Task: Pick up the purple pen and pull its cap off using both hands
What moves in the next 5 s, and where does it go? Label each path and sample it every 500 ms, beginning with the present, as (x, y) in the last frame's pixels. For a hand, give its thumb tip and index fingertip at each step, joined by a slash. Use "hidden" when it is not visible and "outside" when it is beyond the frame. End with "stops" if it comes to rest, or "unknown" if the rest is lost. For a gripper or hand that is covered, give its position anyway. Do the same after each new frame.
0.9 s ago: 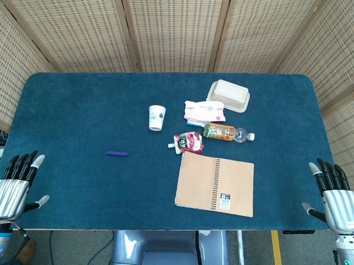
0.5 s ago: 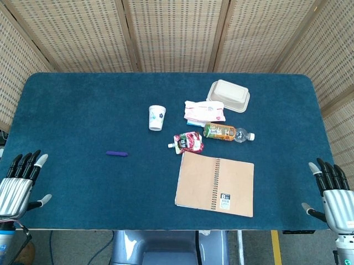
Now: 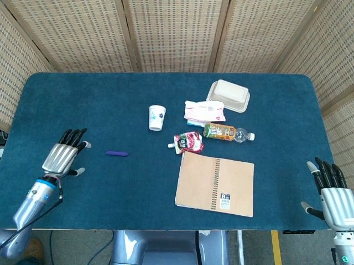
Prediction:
purple pen-like stick: (117, 153) (117, 153) (117, 153) (117, 153) (118, 154) (121, 153) (140, 156) (180, 163) (194, 167) (199, 168) (200, 169)
left robot hand: (84, 169)/(90, 146) (105, 155)/(110, 144) (109, 156)/(112, 149) (111, 156)/(112, 150) (112, 156)/(113, 151) (115, 156)/(115, 151) (134, 160)/(135, 154) (175, 166)/(176, 161) (189, 170)/(190, 165) (193, 171)/(194, 166) (195, 173)/(196, 167)
right robot hand: (302, 203)/(308, 163) (305, 202)/(312, 161) (305, 202)/(313, 161) (305, 202)/(313, 161) (305, 202)/(313, 161) (303, 202)/(312, 162) (294, 200)/(300, 158) (259, 185)/(254, 158) (225, 174)/(220, 157) (211, 173)/(207, 161) (212, 170)/(209, 162)

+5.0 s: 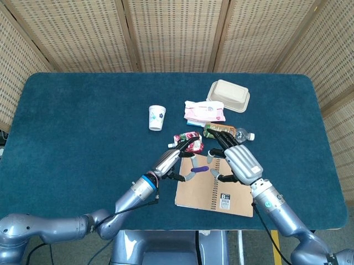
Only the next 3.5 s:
purple pen-like stick: (200, 169) (201, 168) (201, 168) (202, 168) (202, 167) (201, 160) (211, 151) (259, 162)
left robot hand: (195, 173)/(196, 167) (196, 172)/(197, 167) (194, 171)/(196, 166) (195, 172)/(196, 167) (194, 171)/(195, 165) (185, 162)/(185, 158) (148, 142)/(148, 138) (100, 129)/(100, 125)
right robot hand: (212, 170)/(209, 162) (207, 172)/(205, 165) (209, 171)/(206, 165) (210, 170)/(208, 165) (211, 168)/(208, 163) (218, 163)/(215, 159) (244, 154)/(240, 151) (267, 158)/(262, 155)

